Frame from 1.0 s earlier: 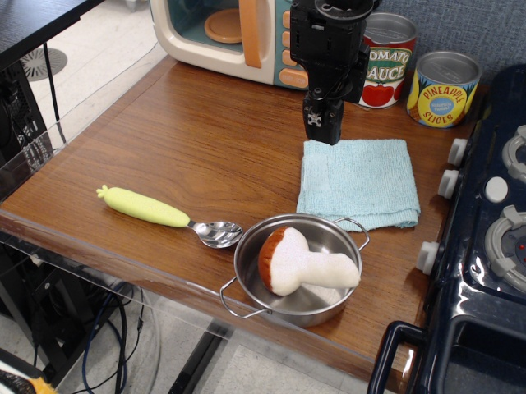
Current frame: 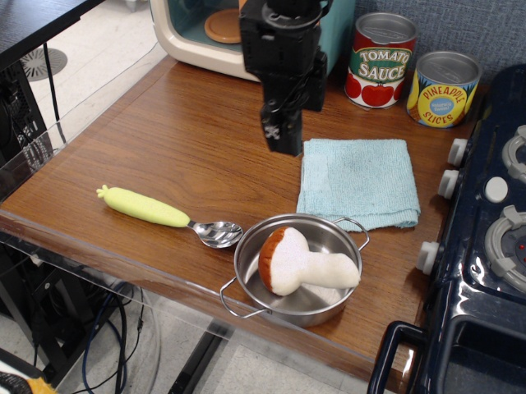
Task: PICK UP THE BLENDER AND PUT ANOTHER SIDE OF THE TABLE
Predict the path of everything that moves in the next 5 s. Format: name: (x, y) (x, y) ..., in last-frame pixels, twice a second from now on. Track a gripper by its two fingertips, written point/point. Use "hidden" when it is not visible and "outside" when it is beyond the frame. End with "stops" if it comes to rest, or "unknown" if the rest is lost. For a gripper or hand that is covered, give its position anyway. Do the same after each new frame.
plush mushroom toy: (305, 263) (305, 263) (305, 263) (306, 263) (307, 263) (299, 245) (275, 183) (237, 100) (201, 63) (190, 78) (187, 88)
silver metal pot: (297, 269) (297, 269) (297, 269) (299, 267) (302, 263) (303, 260) stops
black robot gripper: (283, 153)/(293, 138) (270, 204)/(282, 186) (275, 252)/(288, 231) (275, 262)/(287, 243) (277, 263)/(286, 249) (269, 242)/(278, 230) (242, 180)/(251, 167) (207, 101)/(214, 92) (178, 65)/(184, 57) (170, 77)/(176, 69) (168, 87)/(173, 79)

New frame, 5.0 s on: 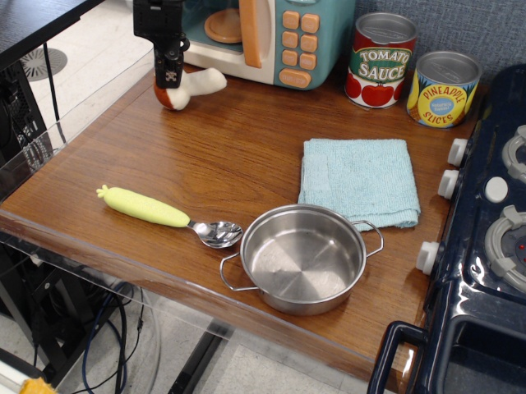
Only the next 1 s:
plush mushroom toy: (187, 88) (188, 91) (198, 87)
black robot gripper: (168, 87)/(173, 79) (169, 95)/(175, 77) (157, 53)/(164, 37)

